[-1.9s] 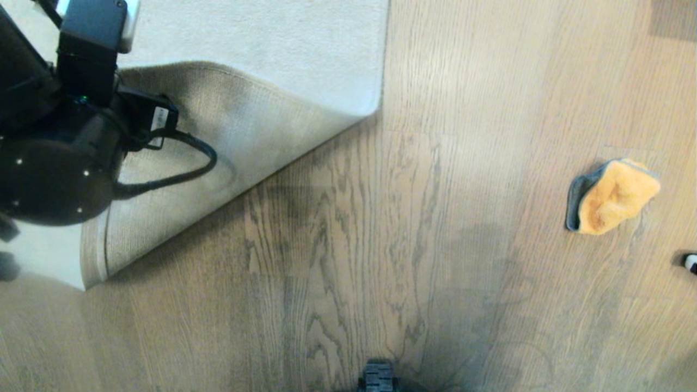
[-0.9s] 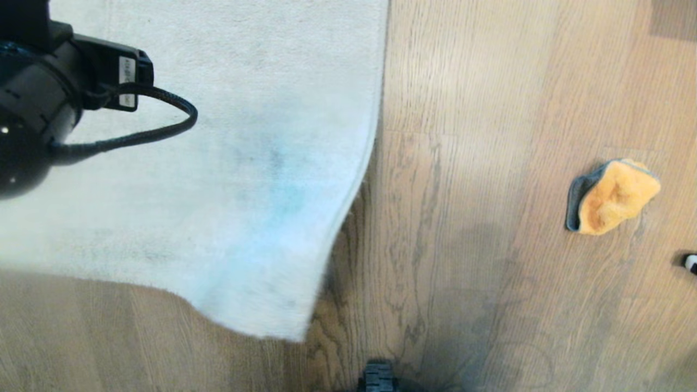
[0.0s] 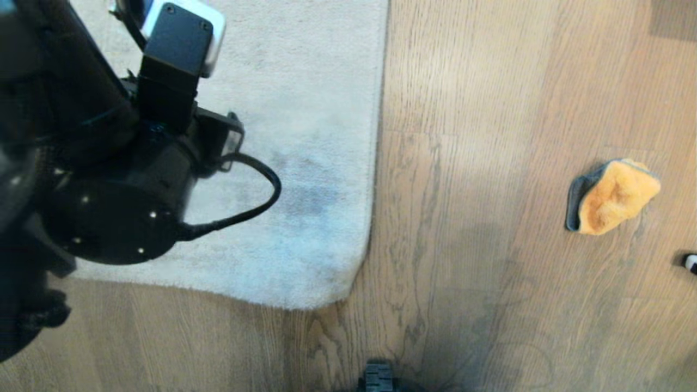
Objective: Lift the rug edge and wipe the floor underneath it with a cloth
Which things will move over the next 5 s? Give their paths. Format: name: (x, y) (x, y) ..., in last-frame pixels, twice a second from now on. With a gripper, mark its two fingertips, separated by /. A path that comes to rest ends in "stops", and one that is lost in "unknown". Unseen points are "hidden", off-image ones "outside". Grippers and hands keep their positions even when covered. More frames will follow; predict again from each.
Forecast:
robot's left gripper: (150, 87)/(235, 116) (238, 112)/(242, 113) (288, 139)/(290, 140) (335, 192)/(337, 193) (347, 244)/(348, 245) (318, 309)/(319, 310) (279, 327)/(280, 328) (300, 310)/(301, 311) (321, 297)/(322, 298) (319, 290)/(320, 291) (320, 278)/(321, 279)

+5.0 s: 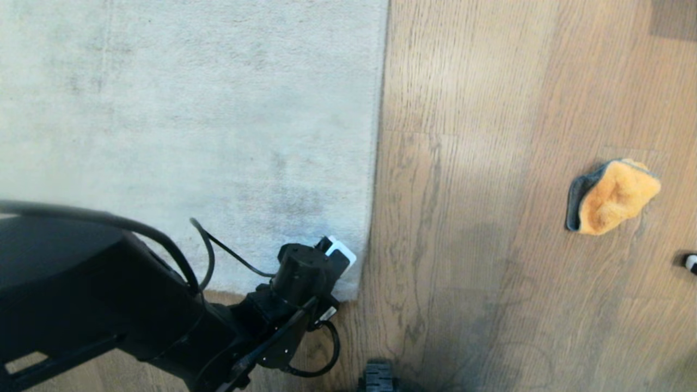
robot's left gripper: (320, 278)/(321, 279) (332, 285)/(333, 286) (326, 295)/(327, 296) (307, 295)/(308, 296) (317, 285)/(318, 286) (323, 286)/(324, 287) (321, 275)/(322, 276) (309, 262)/(311, 262) (270, 247)/(271, 248) (161, 231)/(163, 232) (104, 276)/(106, 277)

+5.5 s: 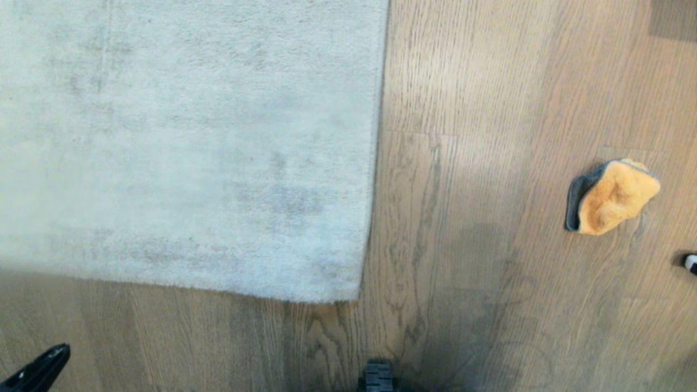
robot's left gripper: (71, 348)/(74, 349) (67, 390)/(69, 390) outside outside outside outside stops

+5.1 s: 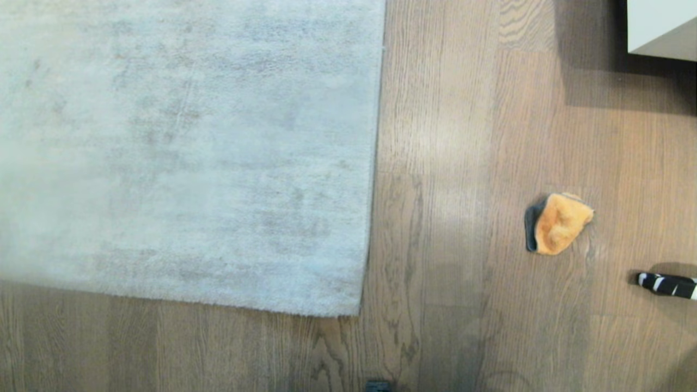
light grey rug: (188, 150) (190, 155) (190, 160) (194, 169) (201, 180) (207, 192) (213, 207) (217, 223) (219, 234) stops

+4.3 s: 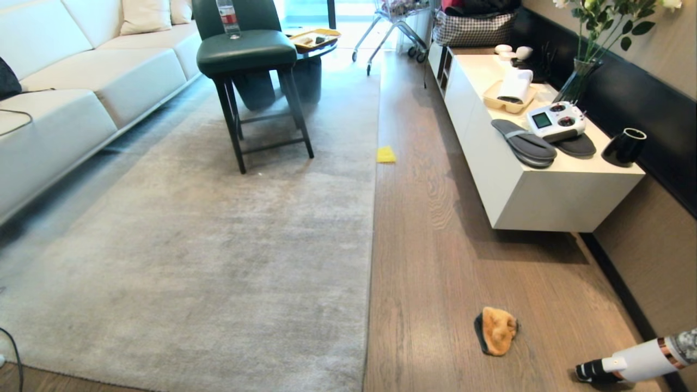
light grey rug: (220, 237) (220, 238) (220, 239) (220, 240) (221, 241) (223, 246) (227, 250) (232, 254) (234, 259) (236, 261) (238, 264)

